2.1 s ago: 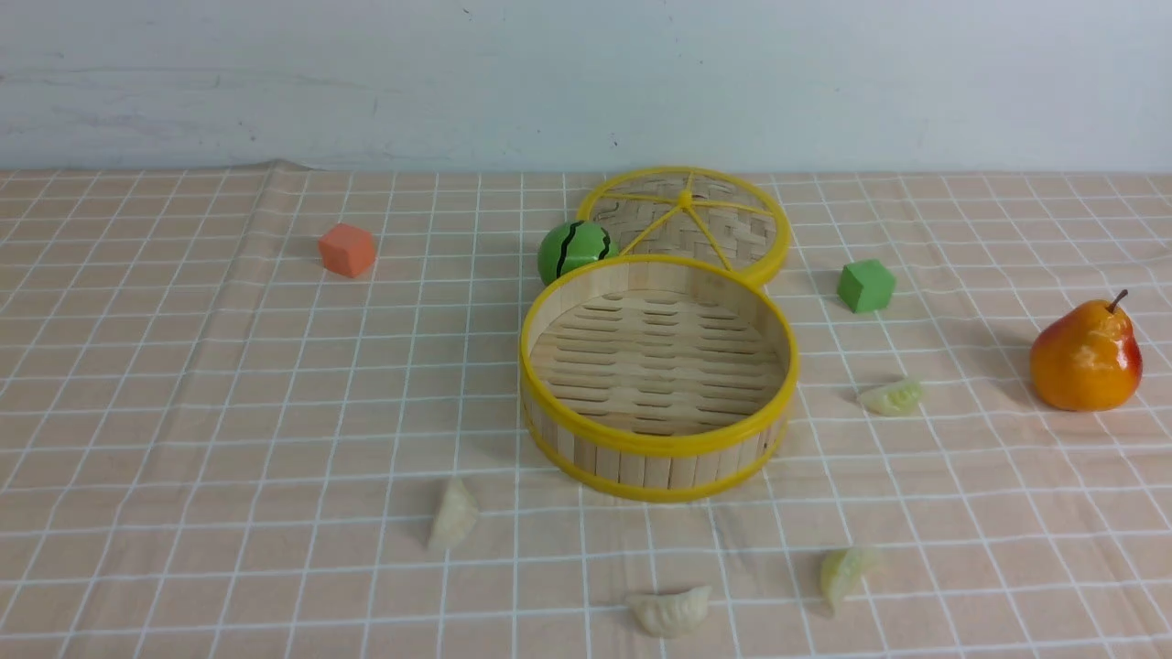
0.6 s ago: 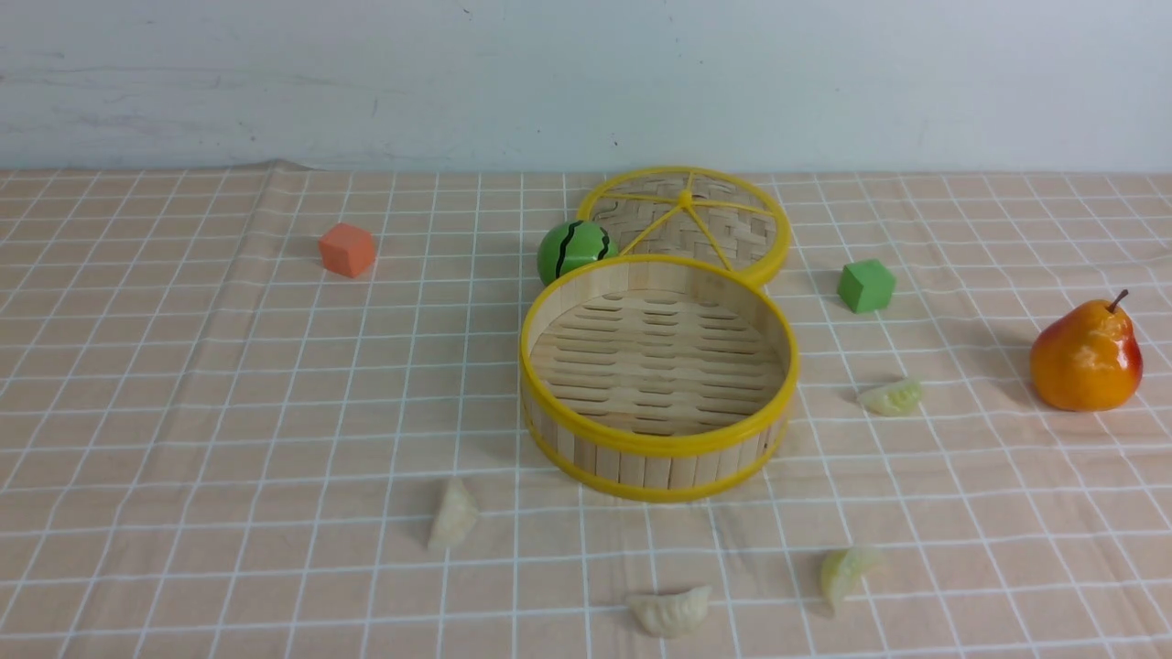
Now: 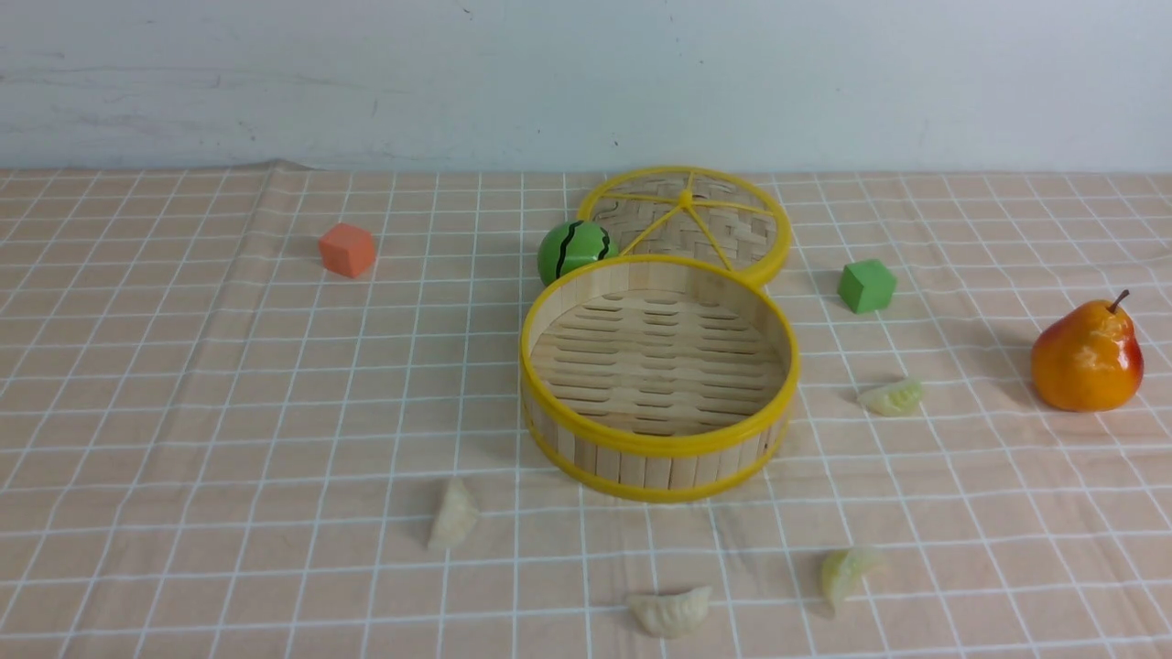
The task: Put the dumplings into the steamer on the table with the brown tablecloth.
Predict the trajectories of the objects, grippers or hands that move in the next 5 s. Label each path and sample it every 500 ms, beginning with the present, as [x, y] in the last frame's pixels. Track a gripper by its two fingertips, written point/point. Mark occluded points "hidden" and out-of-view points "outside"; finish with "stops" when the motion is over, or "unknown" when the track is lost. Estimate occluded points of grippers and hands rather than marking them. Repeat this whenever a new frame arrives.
white dumpling: [452, 516] [452, 516] [452, 516] [452, 516] [452, 516] [452, 516] [462, 480] [531, 361] [647, 335] [649, 367] hidden
robot's left gripper: outside outside outside/[111, 652] [34, 439]/[37, 437] [223, 574]/[223, 574] [384, 500]/[454, 517] [430, 507]/[485, 517] [553, 288]/[595, 294] [648, 323]/[684, 327] [618, 318]/[692, 327] [657, 358]/[707, 412]

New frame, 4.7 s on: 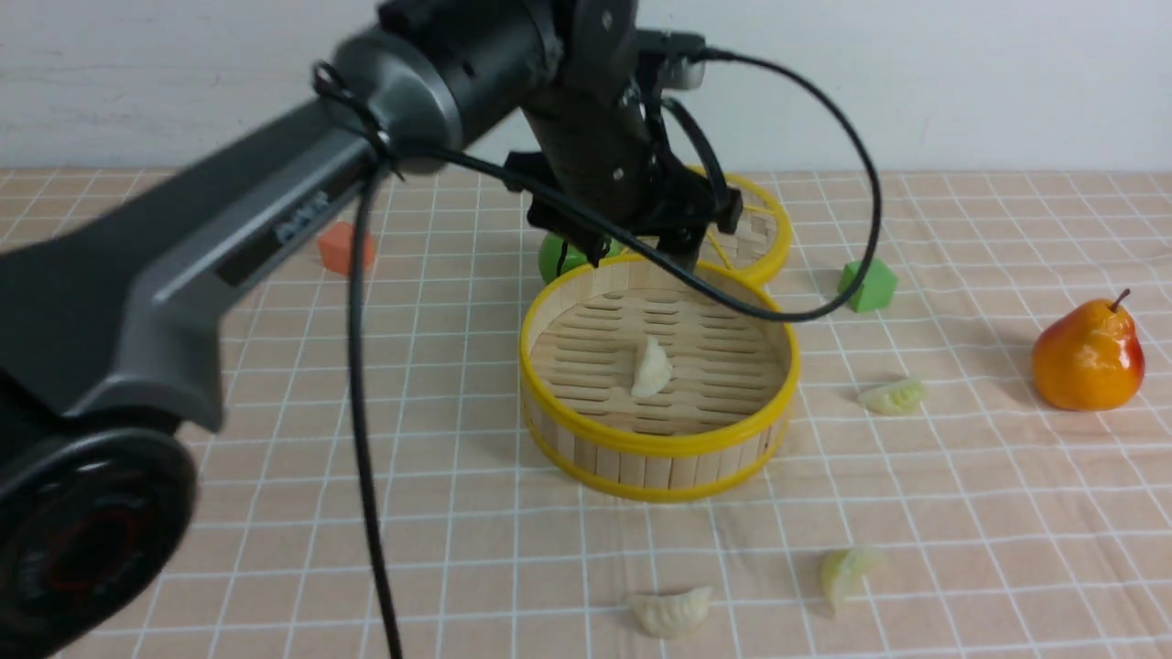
white dumpling: [670, 610] [670, 610] hidden hidden hidden [588, 351] stops
pale green dumpling: [844, 575] [844, 575] [844, 575] [844, 575] [844, 575] [844, 575] [844, 575] [844, 575] [841, 577] [779, 396] [720, 346]
robot's left gripper: [610, 245]/[693, 263] [622, 484]/[655, 547] [659, 584]/[678, 657] [656, 576]/[666, 601] [613, 307]/[638, 316] [586, 343]/[623, 355] [501, 111]/[564, 122] outside [378, 19]/[378, 19] [331, 26]/[331, 26] [157, 235]/[157, 235]
robot's right gripper: outside outside outside outside outside [1085, 639]/[1110, 626] [971, 543]/[1037, 535] [805, 577]/[873, 571] [797, 581]/[857, 583] [780, 417]/[809, 412] [684, 362]/[714, 357]

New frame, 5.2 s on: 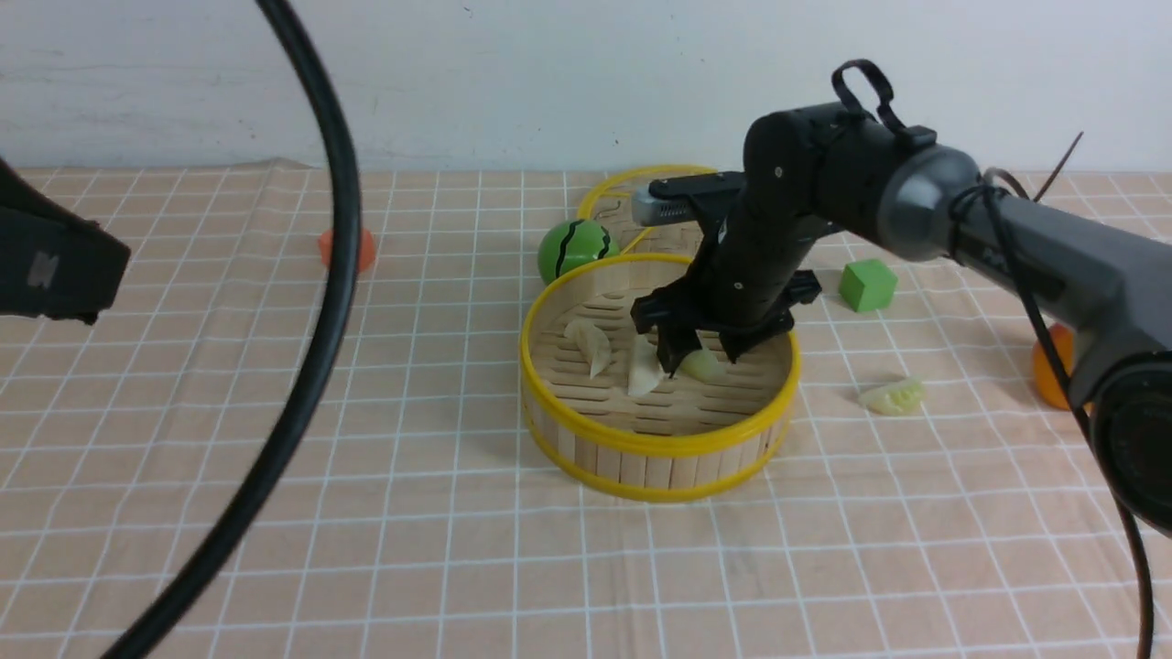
pale green dumpling: [892, 395] [892, 395] [892, 395] [902, 398] [883, 358] [804, 364] [692, 410] stops
robot's left gripper: [107, 278]/[107, 278] [75, 265]/[75, 265] [84, 269]/[84, 269] [85, 270]/[86, 271] [92, 274]/[95, 276] [104, 281]/[109, 283] [101, 282]/[108, 284] [9, 635]/[17, 637] outside stops
robot's right gripper: [667, 363]/[723, 353] [855, 267]/[922, 259] [906, 368]/[966, 387] [881, 393]/[931, 410] [894, 405]/[922, 412] [698, 331]/[725, 323] [663, 417]/[708, 395] [713, 227]/[771, 200] [901, 211]/[901, 211] outside outside

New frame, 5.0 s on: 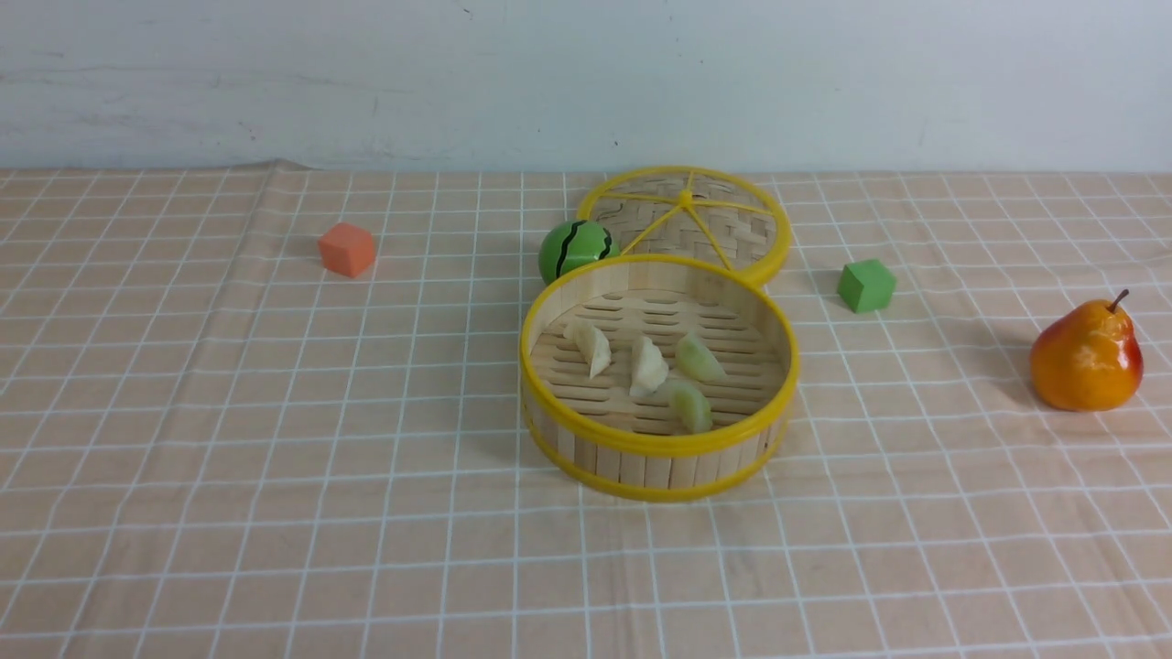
robot's left gripper: outside outside outside outside outside [15, 630]/[22, 631] outside outside stops

